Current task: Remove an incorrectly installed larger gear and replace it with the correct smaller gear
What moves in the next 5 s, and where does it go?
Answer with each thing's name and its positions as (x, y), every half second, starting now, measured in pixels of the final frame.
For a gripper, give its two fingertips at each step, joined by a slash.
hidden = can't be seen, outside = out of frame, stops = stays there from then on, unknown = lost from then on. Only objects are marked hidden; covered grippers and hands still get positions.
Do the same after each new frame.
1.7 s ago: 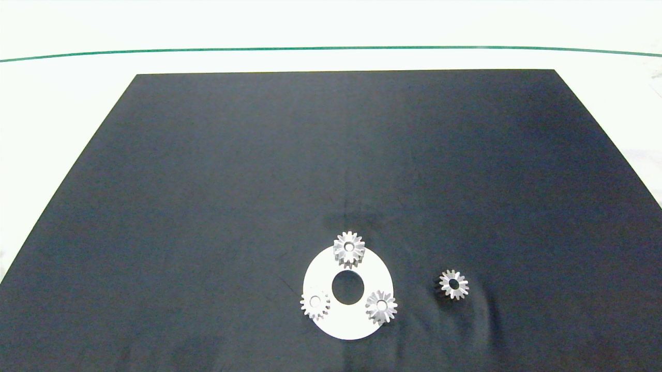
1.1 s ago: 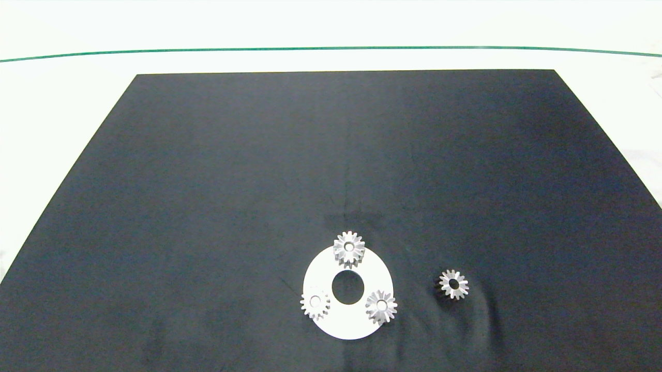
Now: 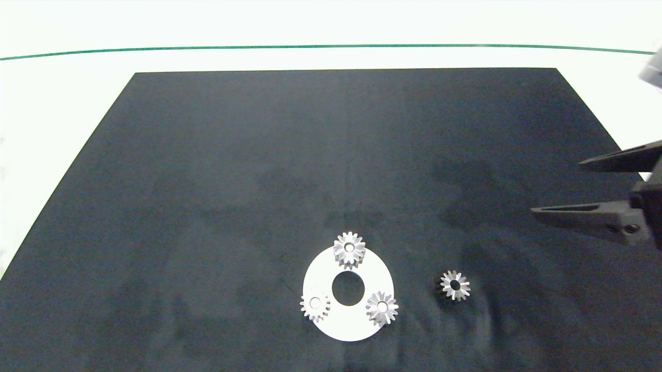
larger silver gear: (350, 249) (350, 249) (350, 249) (350, 249) (350, 249) (350, 249) (350, 249) (350, 249) (350, 249) (357, 240) (368, 228)
robot's right gripper: (547, 206)/(595, 162) (433, 222)/(473, 170) (367, 240)/(404, 183) (352, 261)/(386, 206) (345, 273)/(378, 219) (344, 271)/(372, 226) (349, 267)/(371, 231) (346, 260)/(363, 232) (346, 260)/(358, 240) (348, 256)/(356, 243) (354, 247)/(361, 235)

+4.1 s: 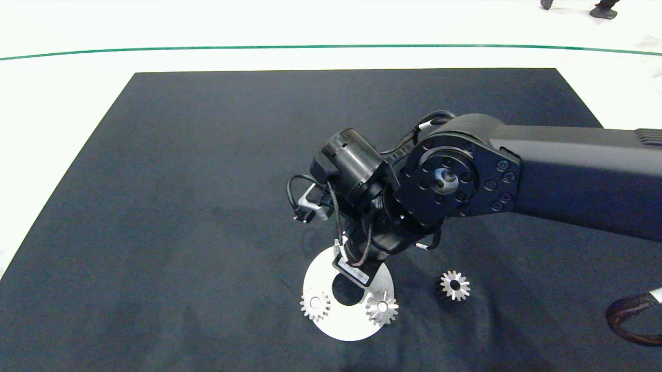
larger silver gear: (350, 249) (360, 237) (371, 224) (384, 217) (402, 219) (415, 223) stops
robot's right gripper: (346, 259)/(357, 241) (348, 254)/(355, 243) (357, 243)/(364, 231) (384, 223)/(393, 213) (410, 226)/(418, 219) (399, 243)/(436, 208) (440, 287)/(474, 235) (446, 303)/(475, 260) (441, 290)/(464, 260) (444, 291)/(462, 267) (450, 293)/(462, 277)

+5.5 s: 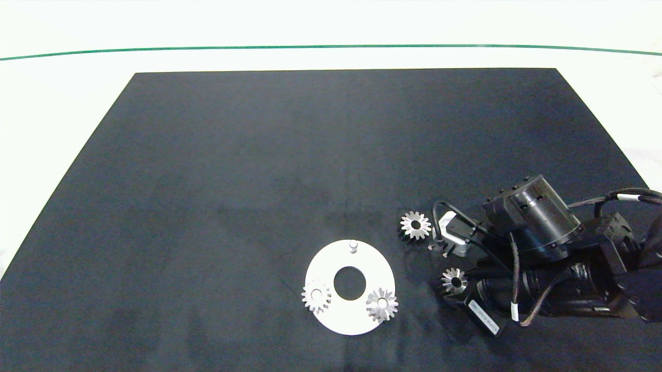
smaller silver gear: (454, 282) (440, 265) (409, 255) (378, 246) (355, 239) (356, 239) (356, 240) (355, 241) stops
robot's right gripper: (451, 289)/(458, 279) (436, 271)/(444, 259) (388, 237)/(396, 226) (352, 239)/(361, 229) (351, 245)/(360, 234) (355, 246)/(364, 235) (353, 247)/(361, 236) (352, 248)/(360, 237) (351, 248)/(360, 237) (352, 250)/(360, 239) (337, 270)/(374, 224)

